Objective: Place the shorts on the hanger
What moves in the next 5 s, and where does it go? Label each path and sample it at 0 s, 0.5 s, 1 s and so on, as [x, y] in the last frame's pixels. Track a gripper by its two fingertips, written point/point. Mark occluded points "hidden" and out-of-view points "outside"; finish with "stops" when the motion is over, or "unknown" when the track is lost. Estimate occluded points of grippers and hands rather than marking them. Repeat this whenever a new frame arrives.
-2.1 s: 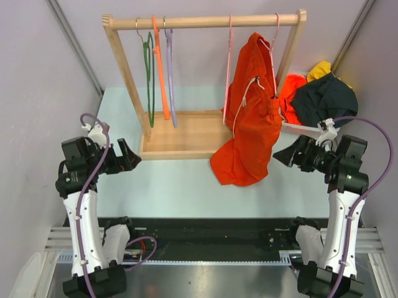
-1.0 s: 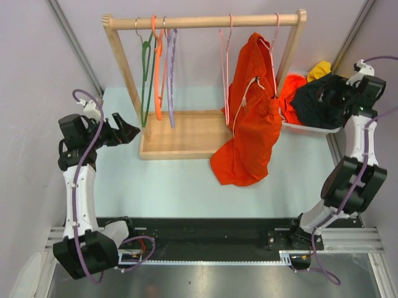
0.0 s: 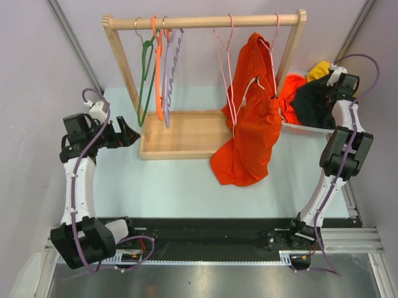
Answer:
dark shorts: [322, 102] [346, 81] [318, 126] [288, 164] [273, 173] [243, 190] [225, 196] [223, 195] [223, 194] [220, 192] [220, 189]
robot's left gripper: [122, 136]/[139, 135] [122, 136]/[141, 139] [123, 141]/[143, 147] [130, 149]/[149, 160] [134, 153]/[151, 168] [134, 156]/[151, 172] [139, 170]/[148, 194] [170, 184]/[165, 207] [179, 186]/[169, 202] [174, 198]/[174, 198] [177, 177]/[177, 177]
robot's right gripper: [321, 101]/[321, 101] [360, 71]/[360, 71] [340, 96]/[340, 96] [299, 132]/[299, 132] [279, 146]/[279, 146] [228, 164]/[228, 164] [189, 176]/[190, 166] [226, 192]/[227, 172] [244, 204]/[243, 193] [229, 181]/[229, 171] [233, 172]/[237, 153]

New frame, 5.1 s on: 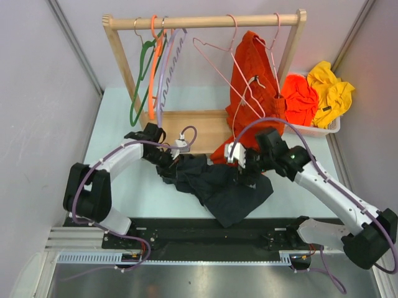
dark shorts: [220, 188] [220, 187] [212, 181] [207, 181] [207, 181] [207, 181] [207, 181] [206, 182] [203, 182] [203, 181] [207, 182]
pink wire hanger: [233, 70] [232, 69] [230, 70] [226, 69] stops
robot's left gripper: [177, 178]/[177, 178] [177, 178]/[177, 178] [170, 181]/[170, 181] [167, 193]/[167, 193] [161, 177]/[162, 178] [162, 178]/[163, 179] [157, 176]/[160, 179] [153, 167]/[160, 178] [164, 193]/[164, 196] [161, 184]/[163, 198] [178, 193]/[178, 209]
robot's right gripper: [236, 184]/[237, 164] [243, 225]/[235, 206] [239, 195]/[239, 195] [237, 178]/[237, 178] [233, 179]/[236, 165] [234, 206]/[232, 189] [227, 188]/[227, 187] [229, 173]/[229, 173] [232, 177]/[232, 177] [231, 168]/[231, 168] [232, 170]/[232, 170]

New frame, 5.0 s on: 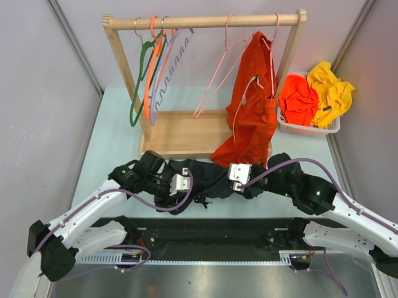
dark shorts: [206, 182] [213, 176] [214, 180] [213, 190] stops
pink wire hanger: [225, 68] [225, 68] [225, 68] [225, 68] [225, 68] [225, 68] [225, 68] [225, 68] [224, 68] [221, 84] [218, 134]
robot's left gripper: [178, 192]/[178, 210] [169, 179]/[169, 179] [160, 174]/[160, 174] [165, 180]/[165, 181] [165, 166]/[173, 182] [184, 151]/[189, 172] [174, 143]/[183, 165] [170, 145]/[180, 168] [169, 151]/[178, 174] [171, 155]/[180, 178] [170, 170]/[176, 195]
robot's right gripper: [232, 170]/[232, 170] [241, 156]/[241, 156] [240, 150]/[240, 150] [233, 173]/[233, 172] [233, 173]/[239, 154] [225, 118]/[242, 100] [210, 70]/[225, 71] [211, 71]/[219, 75] [207, 71]/[207, 71] [207, 88]/[207, 88] [219, 153]/[219, 153]

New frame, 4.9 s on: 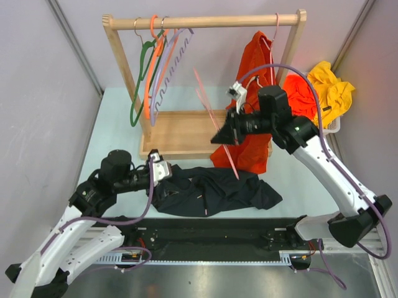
pink wire hanger: [216, 123] [223, 167] [217, 188] [219, 184] [217, 185] [218, 183] [220, 175] [222, 169] [222, 168] [219, 166] [213, 167]
robot's left gripper: [171, 166]/[178, 191] [159, 164]/[168, 189] [165, 164]/[168, 178] [159, 168]/[162, 189] [172, 177]/[172, 177] [175, 182]/[175, 182] [177, 184]/[177, 184] [176, 172]/[179, 184] [161, 168]/[166, 184] [165, 174]/[167, 183] [171, 177]/[171, 177]
robot's right gripper: [212, 141]/[212, 141] [236, 193]/[236, 193] [236, 206]/[236, 206] [237, 198]/[237, 198] [231, 202]/[231, 201] [227, 182]/[228, 159] [215, 178]/[215, 159] [216, 163]/[216, 163] [218, 163]/[218, 163] [215, 162]/[215, 162] [211, 165]/[211, 165]

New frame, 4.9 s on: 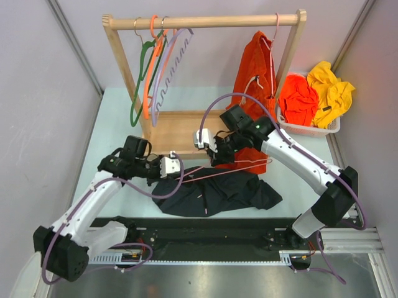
pink wire hanger: [215, 167] [206, 169] [201, 169] [197, 170] [195, 169] [194, 168] [193, 168] [195, 170] [197, 173] [198, 175] [205, 177]
robot's left gripper: [171, 177]/[171, 177] [173, 171]/[173, 187] [159, 178]/[162, 197] [170, 182]/[170, 183] [169, 184]/[169, 185] [169, 184]/[169, 184] [168, 183]/[168, 184] [166, 186]/[167, 186] [168, 184]/[168, 185] [166, 184]/[166, 185] [174, 183]/[174, 184]
robot's right gripper: [211, 165]/[211, 165] [199, 163]/[199, 163] [196, 166]/[196, 166] [192, 169]/[192, 168] [221, 180]/[221, 162] [232, 203]/[229, 188] [228, 205]/[224, 191] [238, 181]/[238, 181] [261, 173]/[261, 173] [264, 172]/[264, 172] [253, 172]/[253, 172]

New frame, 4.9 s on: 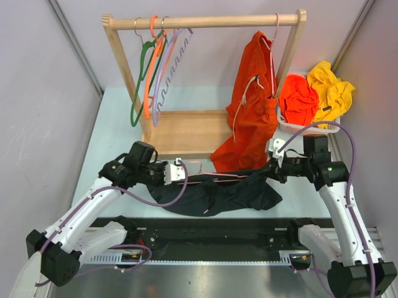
dark shorts: [213, 192] [214, 191] [215, 190] [217, 189] [221, 188] [223, 185] [224, 176] [221, 161] [232, 154] [229, 134] [231, 121]
pink wire hanger: [204, 178] [208, 176] [210, 175] [215, 174] [222, 172] [223, 166] [221, 153] [220, 132] [234, 118] [236, 87] [241, 65]
robot's left gripper: [172, 183]/[172, 184] [176, 182]/[176, 183] [179, 181]/[179, 182] [177, 180]/[177, 186] [173, 171]/[175, 186] [175, 164]/[176, 169] [165, 145]/[174, 167] [152, 139]/[167, 162] [154, 147]/[168, 170] [157, 147]/[170, 169] [159, 148]/[171, 170]
robot's right gripper: [257, 172]/[257, 172] [248, 179]/[250, 163] [221, 180]/[220, 170] [222, 174]/[222, 174] [232, 171]/[232, 171] [235, 172]/[235, 172] [232, 146]/[232, 146] [234, 129]/[234, 129] [251, 131]/[251, 131] [247, 97]/[247, 97] [247, 78]/[247, 78]

